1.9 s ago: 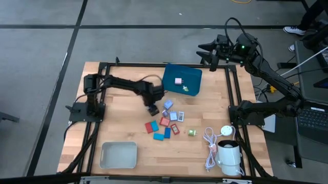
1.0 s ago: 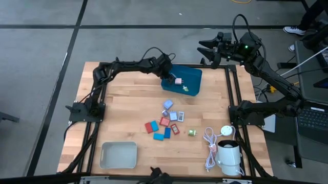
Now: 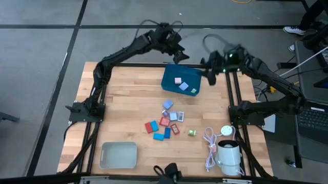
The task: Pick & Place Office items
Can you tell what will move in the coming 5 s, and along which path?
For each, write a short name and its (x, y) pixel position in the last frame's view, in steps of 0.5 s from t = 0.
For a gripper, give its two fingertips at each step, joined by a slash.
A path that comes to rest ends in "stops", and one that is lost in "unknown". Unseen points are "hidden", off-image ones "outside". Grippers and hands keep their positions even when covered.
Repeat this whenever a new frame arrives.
green cube charger: (192, 132) (192, 132) (192, 132) (192, 132) hidden hidden (192, 132) hidden (178, 112) hidden hidden
robot's left gripper: (185, 49)/(189, 57) (171, 47)/(173, 59) (146, 65)/(149, 74) (135, 83)/(139, 88) (136, 83)/(140, 89) (137, 84)/(141, 90) stops
robot's right gripper: (196, 73)/(198, 68) (188, 93)/(190, 89) (180, 100)/(184, 95) (188, 124)/(192, 119) (188, 135)/(191, 128) (191, 134)/(194, 126) (192, 135)/(195, 128) (192, 129)/(194, 126) (183, 123)/(185, 119) (176, 105)/(179, 102) (182, 86)/(186, 83)

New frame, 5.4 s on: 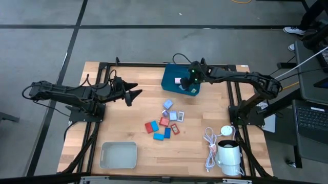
red charger: (165, 122) (165, 122) (165, 122) (165, 122) (165, 122) (165, 122) (167, 121) (173, 118) (179, 105) (175, 86) (174, 74)
robot's left gripper: (139, 84)/(142, 90) (150, 99)/(153, 104) (154, 111)/(153, 120) (164, 111)/(162, 120) (166, 118)/(164, 127) (166, 119)/(164, 128) (166, 119)/(165, 126) (170, 119)/(170, 122) (183, 100)/(183, 103) (172, 71)/(174, 74) (174, 73)/(177, 78)
robot's right gripper: (183, 82)/(190, 79) (181, 81)/(188, 79) (180, 83)/(187, 80) (179, 83)/(186, 80) (178, 84)/(185, 81) (178, 83)/(184, 80) (178, 83)/(184, 80) (172, 77)/(177, 75) (191, 57)/(196, 50) (214, 51)/(220, 44) (207, 52)/(213, 45)

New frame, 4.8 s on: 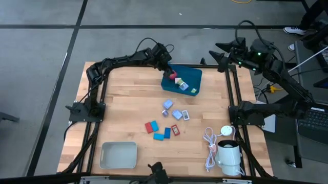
green cube charger: (180, 82) (180, 82) (180, 82) (180, 82) (180, 82) (180, 82) hidden hidden (178, 84) (171, 85) (170, 85)
lavender charger: (168, 104) (168, 104) (168, 104) (168, 104) (168, 104) (168, 104) hidden hidden (192, 82) stops
robot's left gripper: (171, 68)/(174, 73) (169, 90)/(171, 96) (165, 92)/(171, 97) (165, 99)/(171, 105) (164, 103)/(170, 109) (166, 104)/(170, 108) (185, 87)/(188, 91) (186, 77)/(189, 81) (187, 74)/(192, 80) (180, 91)/(178, 99) (171, 108)/(165, 115)
robot's right gripper: (209, 52)/(215, 44) (207, 52)/(213, 45) (206, 53)/(212, 45) (206, 54)/(211, 46) (206, 53)/(211, 46) (206, 53)/(211, 46) (206, 54)/(211, 46) (206, 53)/(211, 46) (206, 54)/(211, 46) (205, 55)/(210, 47) (203, 56)/(207, 48)

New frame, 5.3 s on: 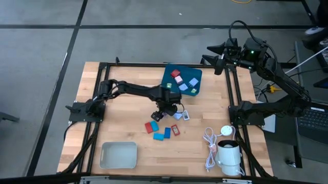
small purple charger: (165, 113) hidden hidden hidden hidden (178, 79) (178, 78) hidden hidden (179, 77) (179, 77)
robot's left gripper: (168, 109)/(163, 116) (169, 111)/(166, 116) (167, 113)/(166, 116) (183, 91)/(182, 95) (182, 70)/(183, 73) (180, 74)/(181, 79) (186, 73)/(187, 79) (184, 83)/(181, 91) (179, 105)/(175, 112) (183, 109)/(176, 118) (178, 110)/(172, 118)

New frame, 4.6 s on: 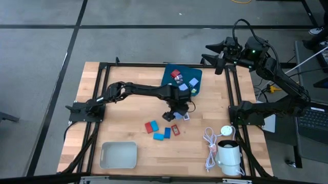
small purple charger: (179, 77) (179, 77) (179, 77) (179, 77) (177, 78) (172, 78) (168, 79) stops
pale blue charger: (177, 114) (177, 114) (178, 114) (181, 109) (186, 98) (187, 89) (188, 80) (188, 78) (188, 78) hidden hidden
robot's left gripper: (182, 109)/(175, 117) (179, 110)/(173, 118) (177, 112)/(173, 119) (179, 108)/(177, 114) (188, 90)/(187, 96) (187, 68)/(189, 74) (190, 68)/(192, 77) (201, 56)/(204, 62) (182, 36)/(185, 45) (154, 61)/(157, 66) (150, 72)/(153, 77)
robot's right gripper: (202, 55)/(206, 47) (202, 55)/(205, 47) (201, 56)/(205, 48) (202, 55)/(205, 47) (202, 52)/(206, 42) (202, 53)/(205, 43) (203, 51)/(206, 41) (207, 51)/(210, 41) (219, 58)/(221, 51) (200, 62)/(202, 58) (185, 76)/(193, 73)

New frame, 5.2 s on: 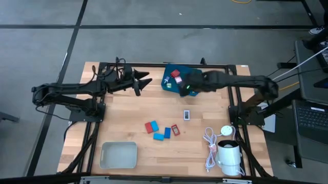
turquoise eraser: (159, 136) (159, 136) (159, 136) (159, 136) (159, 136) (159, 136) (159, 136) (160, 137) (157, 141) (130, 151) hidden
robot's left gripper: (150, 73)/(152, 79) (147, 79)/(150, 85) (141, 110)/(143, 115) (149, 122)/(147, 131) (161, 132)/(158, 141) (160, 130)/(158, 139) (160, 133)/(158, 142) (159, 135)/(159, 139) (163, 138)/(163, 142) (124, 152)/(124, 157) (116, 153)/(120, 161)
robot's right gripper: (185, 88)/(195, 85) (186, 100)/(196, 97) (187, 100)/(196, 96) (179, 98)/(188, 94) (177, 97)/(185, 93) (176, 98)/(183, 92) (174, 98)/(181, 92) (171, 98)/(178, 92) (169, 95)/(175, 89) (167, 95)/(173, 88) (165, 94)/(170, 88)

